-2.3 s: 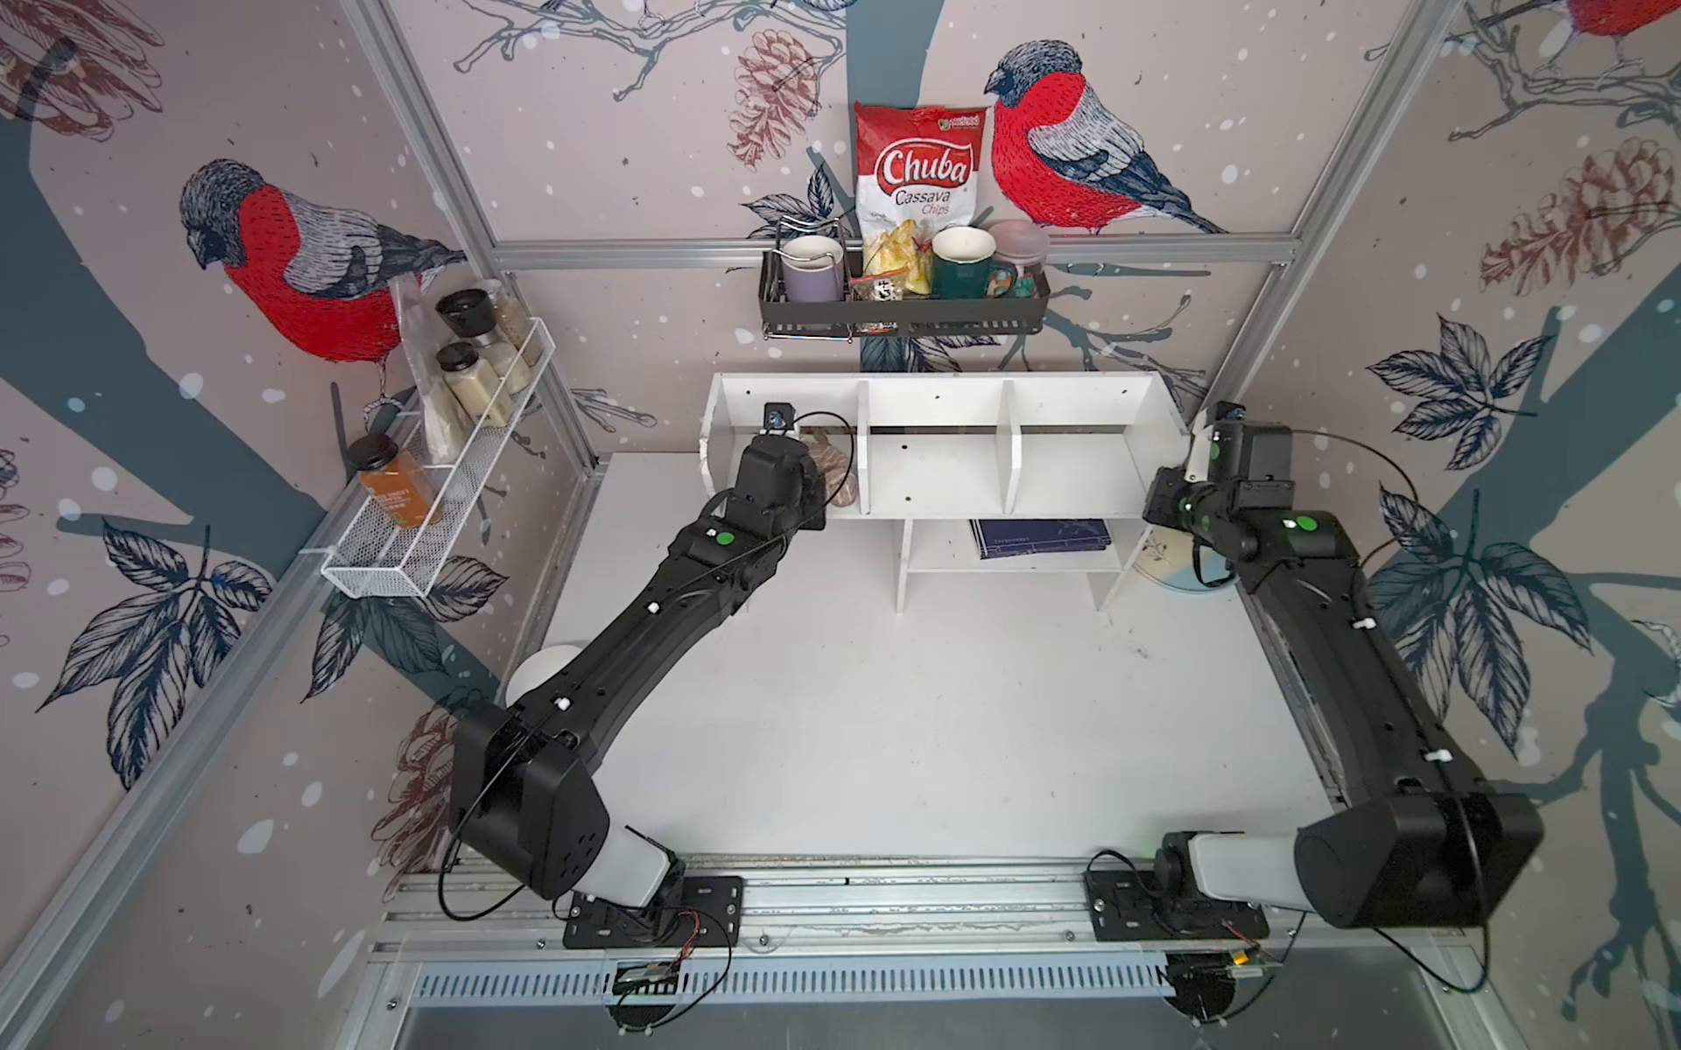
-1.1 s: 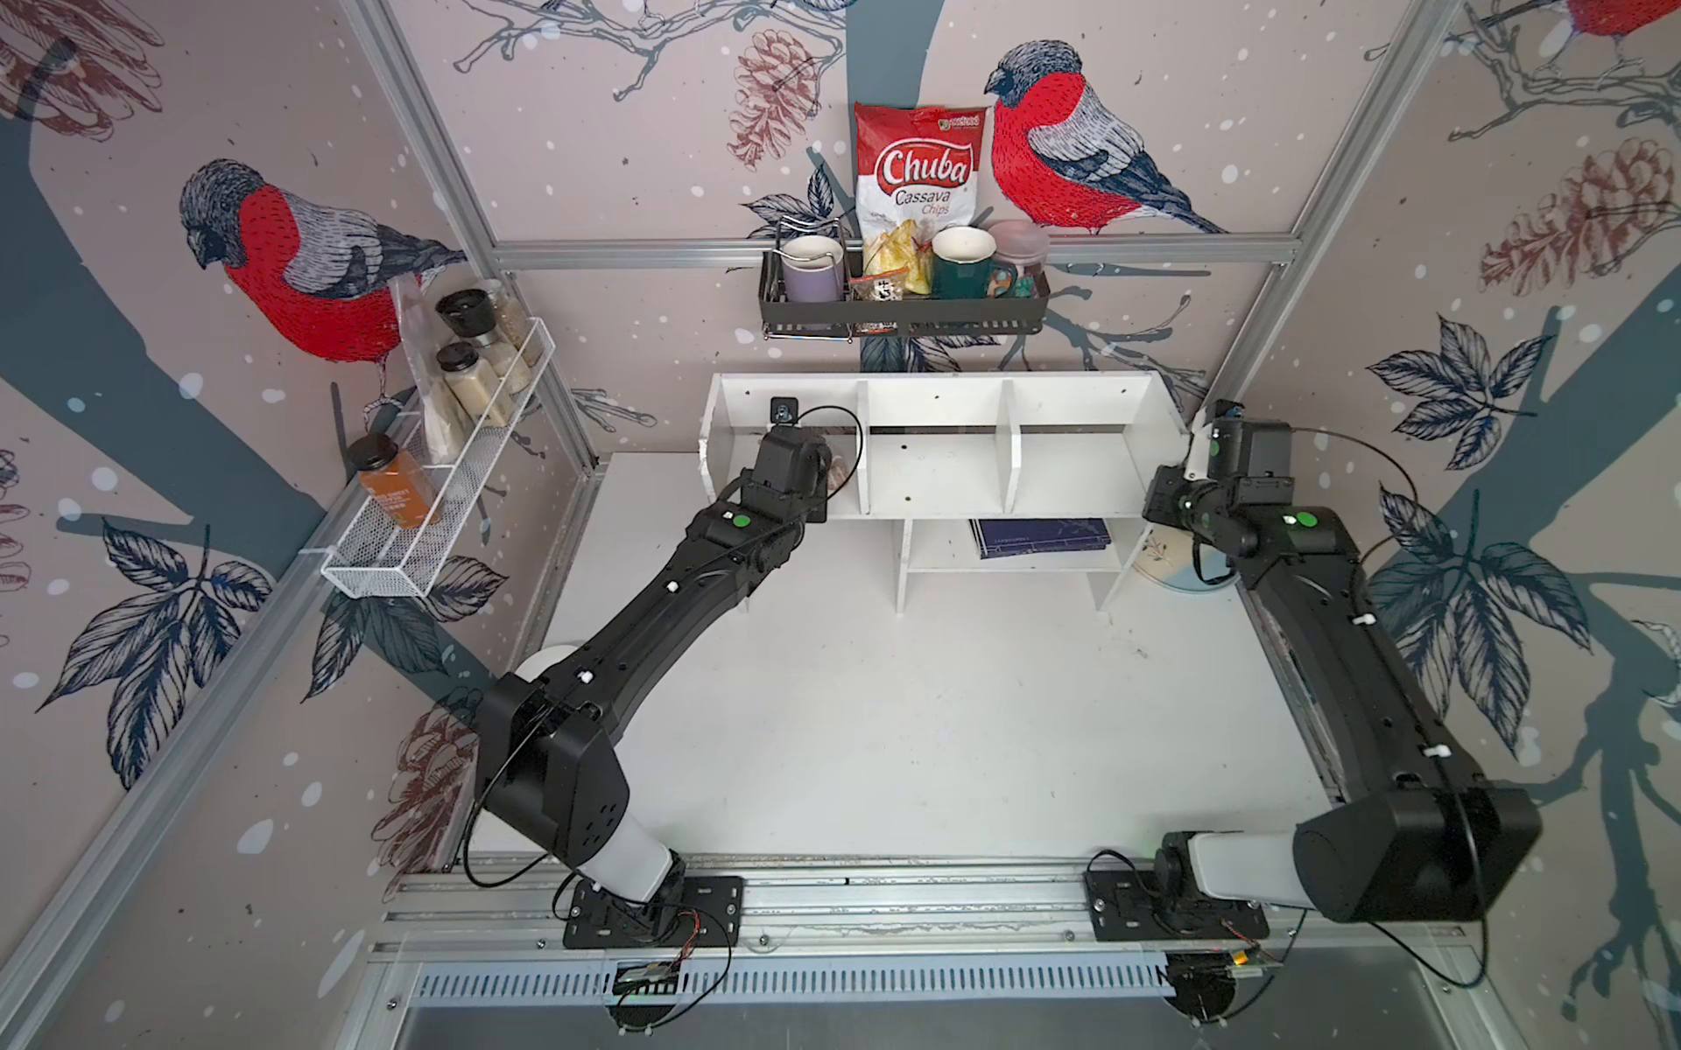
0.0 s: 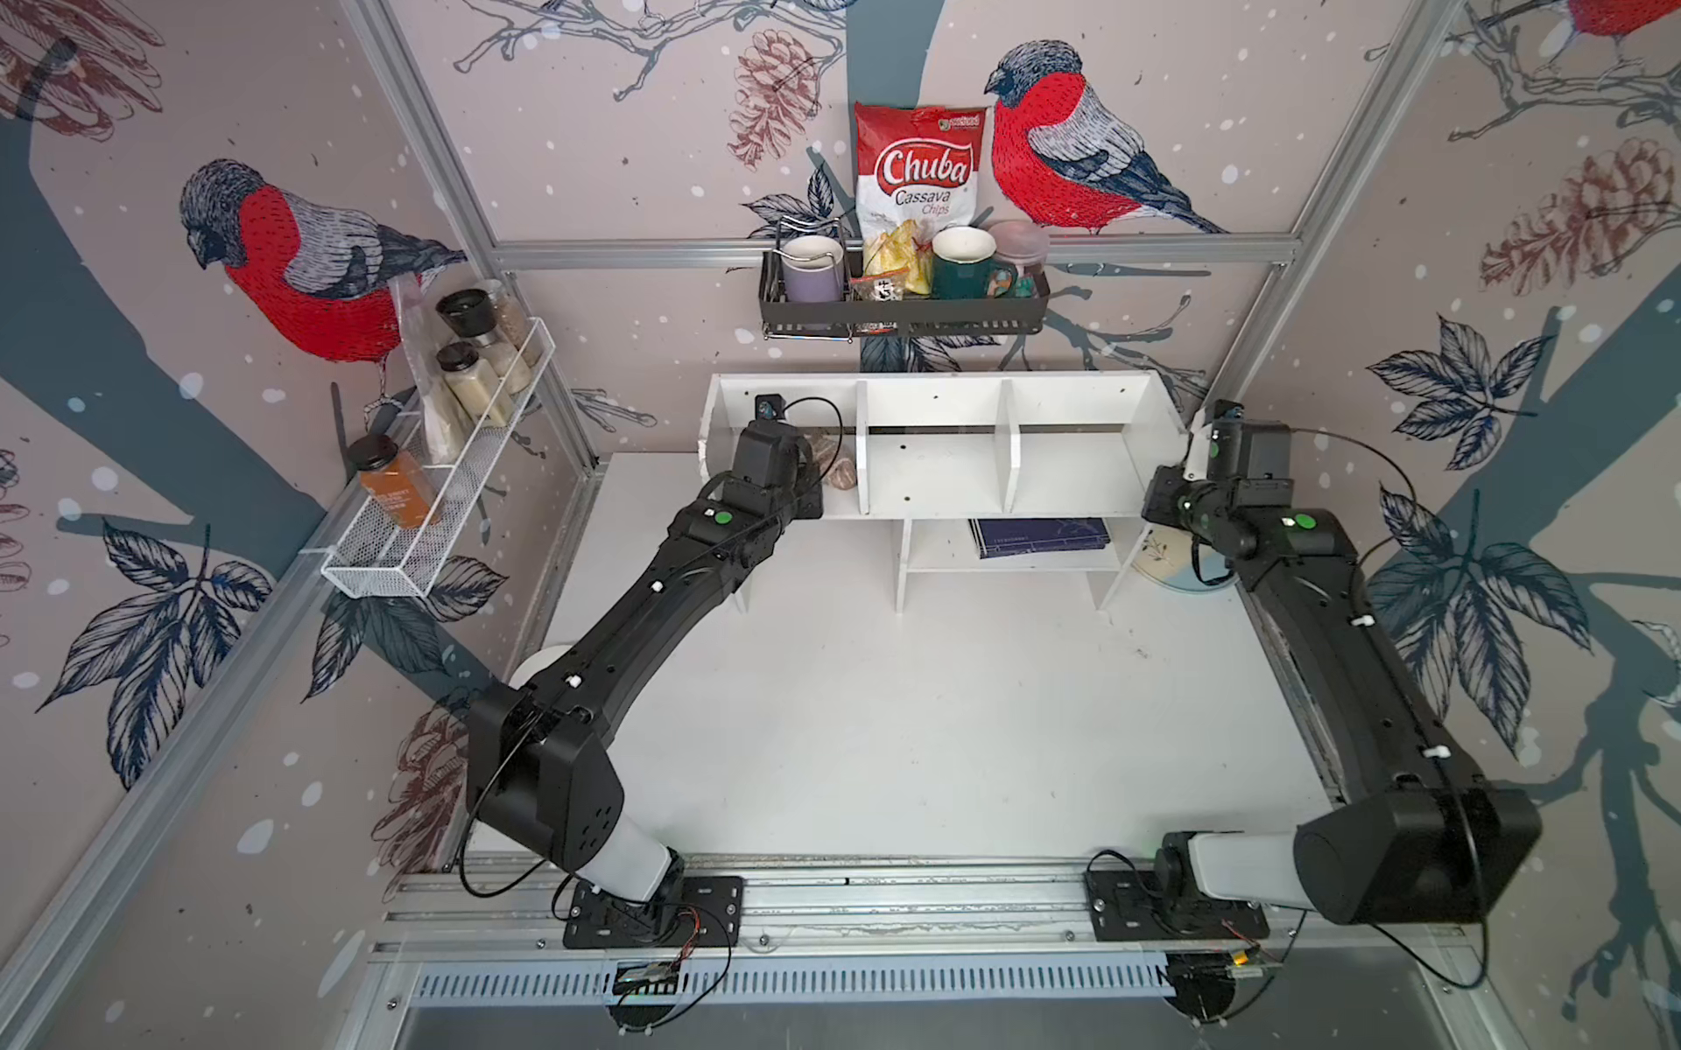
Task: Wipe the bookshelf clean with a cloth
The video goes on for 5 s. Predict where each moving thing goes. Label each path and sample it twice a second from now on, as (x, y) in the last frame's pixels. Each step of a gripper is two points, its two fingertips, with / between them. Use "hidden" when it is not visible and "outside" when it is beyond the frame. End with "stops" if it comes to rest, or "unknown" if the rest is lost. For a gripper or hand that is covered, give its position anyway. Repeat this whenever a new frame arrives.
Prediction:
pink striped cloth: (817, 465) (812, 451) (806, 449) (813, 466) (814, 467) (819, 455) (799, 456) (801, 463) (810, 449) (793, 436) (819, 465)
robot's left gripper: (793, 472)/(796, 472) (780, 378)/(783, 377) (818, 414)/(821, 414) (769, 459)/(813, 454) (780, 461)/(823, 457) (806, 463)/(810, 462) (760, 384)/(763, 384) (762, 490)/(765, 490) (810, 395)/(813, 394) (747, 436)/(751, 436) (801, 485)/(804, 485)

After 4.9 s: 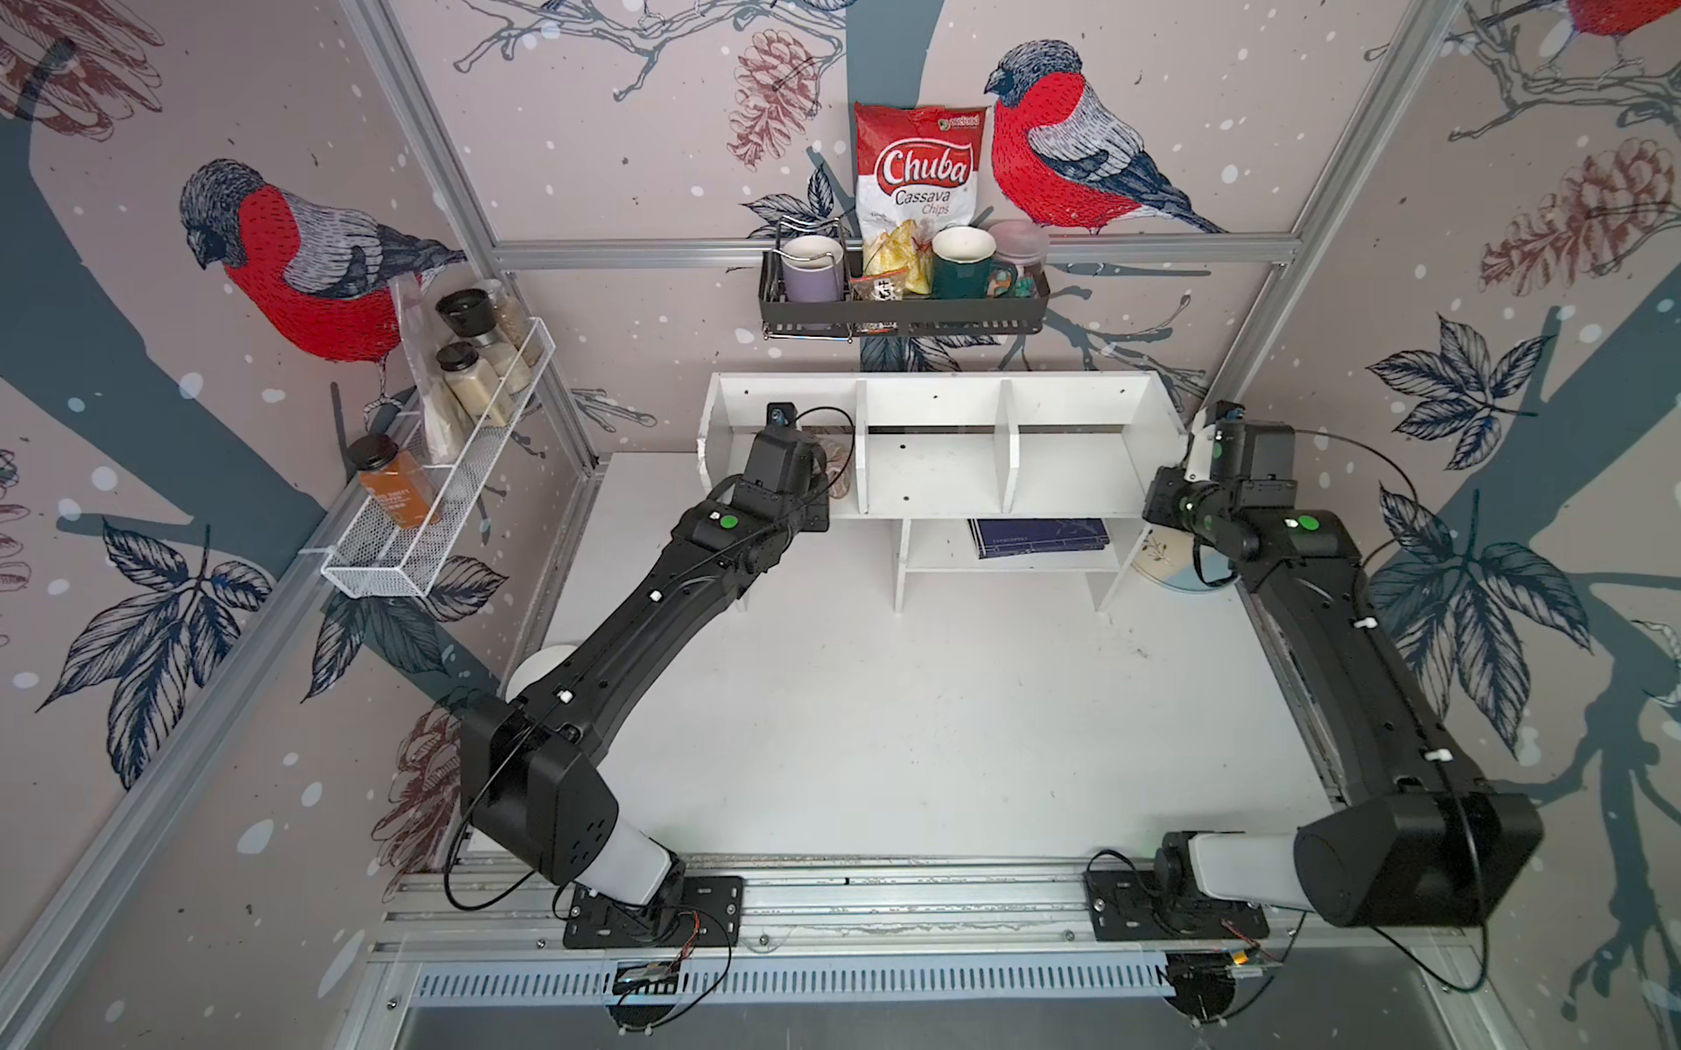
pink striped cloth: (817, 465) (805, 447) (793, 430) (817, 459) (789, 452) (778, 439) (789, 452) (788, 428) (814, 451) (821, 431) (816, 429)
robot's left gripper: (796, 485)/(799, 485) (748, 471)/(751, 471) (763, 403)/(766, 403) (812, 459)/(815, 459) (759, 472)/(762, 472) (770, 408)/(773, 408) (775, 479)/(778, 479) (759, 412)/(762, 412) (787, 457)/(790, 457) (838, 413)/(841, 413) (765, 427)/(768, 427)

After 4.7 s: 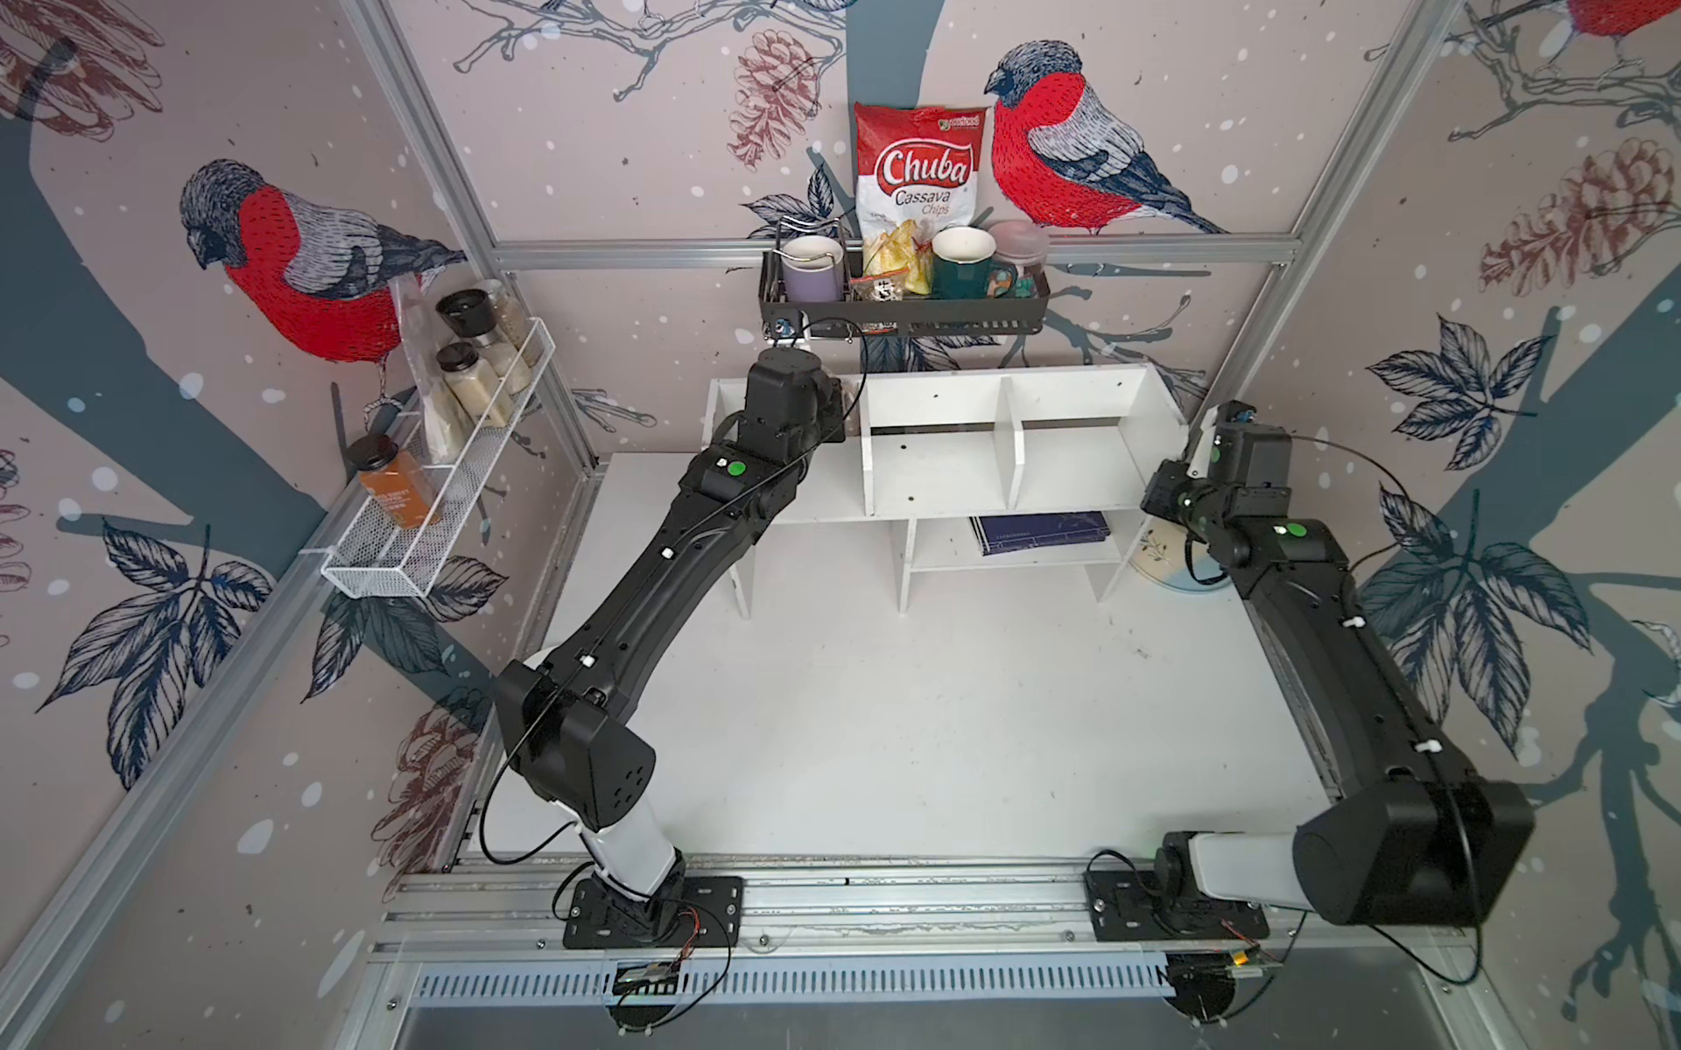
pink striped cloth: (817, 412) (815, 440) (817, 448) (797, 446) (800, 450) (799, 448) (781, 476) (796, 564) (830, 656) (847, 660) (856, 661)
robot's left gripper: (810, 383)/(813, 382) (759, 466)/(762, 466) (812, 453)/(815, 453) (769, 417)/(773, 416) (788, 483)/(791, 483) (778, 413)/(782, 413) (753, 485)/(756, 485) (762, 534)/(766, 535) (811, 643)/(814, 644) (823, 665)/(855, 669) (718, 569)/(796, 562)
robot's right gripper: (1160, 479)/(1166, 481) (1161, 479)/(1167, 482) (1163, 480)/(1170, 483) (1158, 474)/(1165, 477) (1160, 477)/(1166, 480) (1155, 483)/(1161, 486) (1157, 479)/(1163, 483) (1143, 452)/(1212, 490) (1166, 507)/(1244, 544) (1092, 624)/(1161, 650) (1139, 609)/(1204, 649)

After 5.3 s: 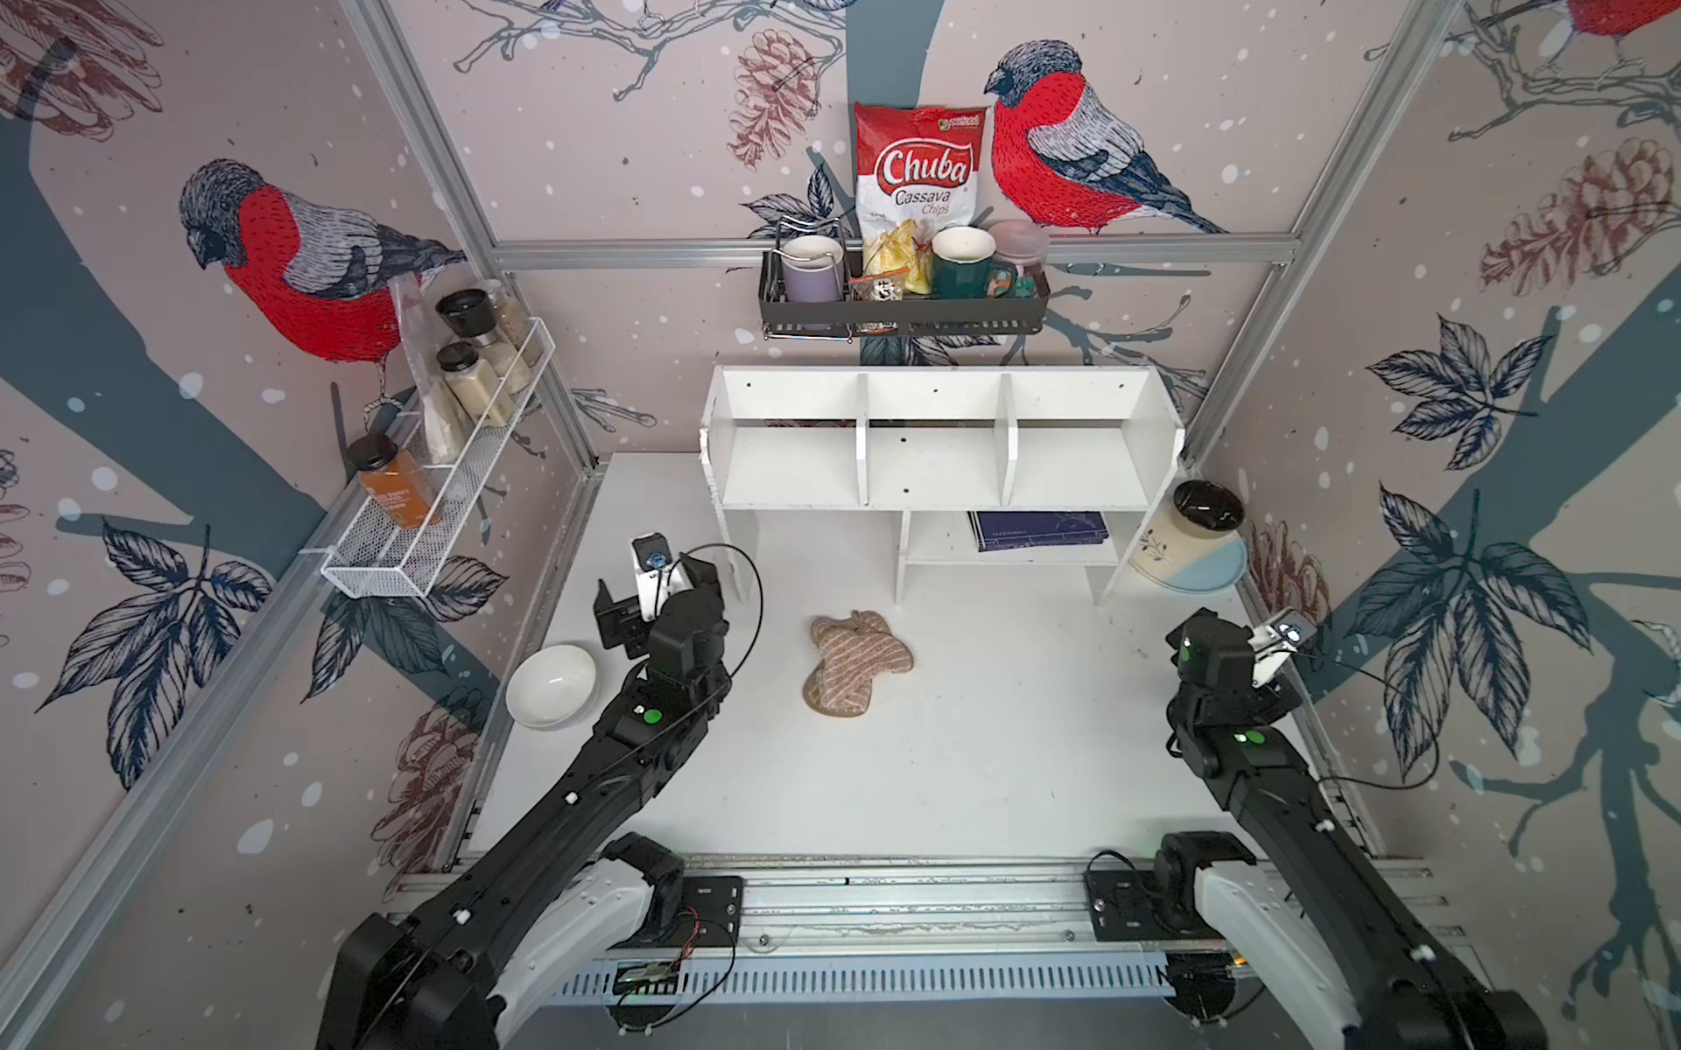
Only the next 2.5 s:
robot's left gripper: (604, 583)/(678, 557) (606, 627)/(669, 607) (626, 603)/(691, 588) stops
robot's right gripper: (1213, 618)/(1275, 674) (1148, 603)/(1211, 635) (1121, 581)/(1185, 603) stops

